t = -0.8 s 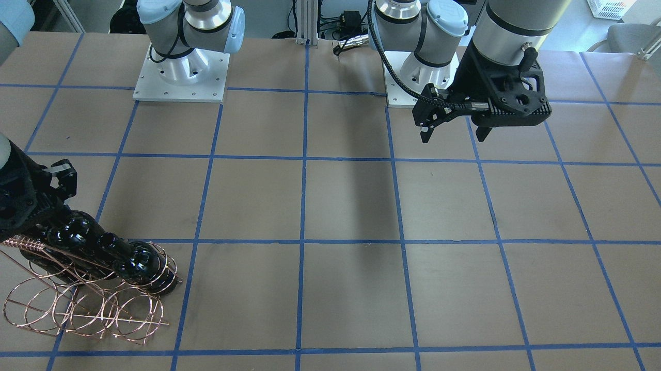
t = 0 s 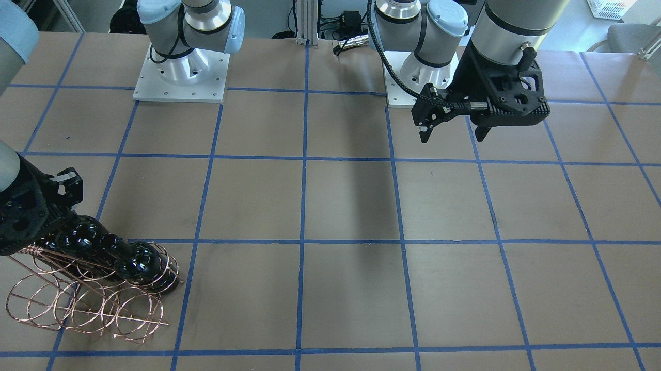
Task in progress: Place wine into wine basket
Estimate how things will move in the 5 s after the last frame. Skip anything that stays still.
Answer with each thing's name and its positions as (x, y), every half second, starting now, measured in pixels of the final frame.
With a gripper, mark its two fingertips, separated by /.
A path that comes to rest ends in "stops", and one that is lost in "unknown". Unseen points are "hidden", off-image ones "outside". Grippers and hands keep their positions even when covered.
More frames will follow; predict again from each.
dark wine bottle: (82, 241) (84, 242) (86, 244) (87, 247) (89, 252) stops
robot's right gripper: (69, 215)/(50, 226) (71, 216)/(52, 227) (72, 215)/(54, 226) (77, 216)/(60, 227) (76, 210)/(49, 226) (78, 187)/(23, 216) (81, 149)/(11, 164) (97, 115)/(30, 115) (186, 117)/(127, 114) (201, 123)/(142, 120) (181, 126)/(120, 123)

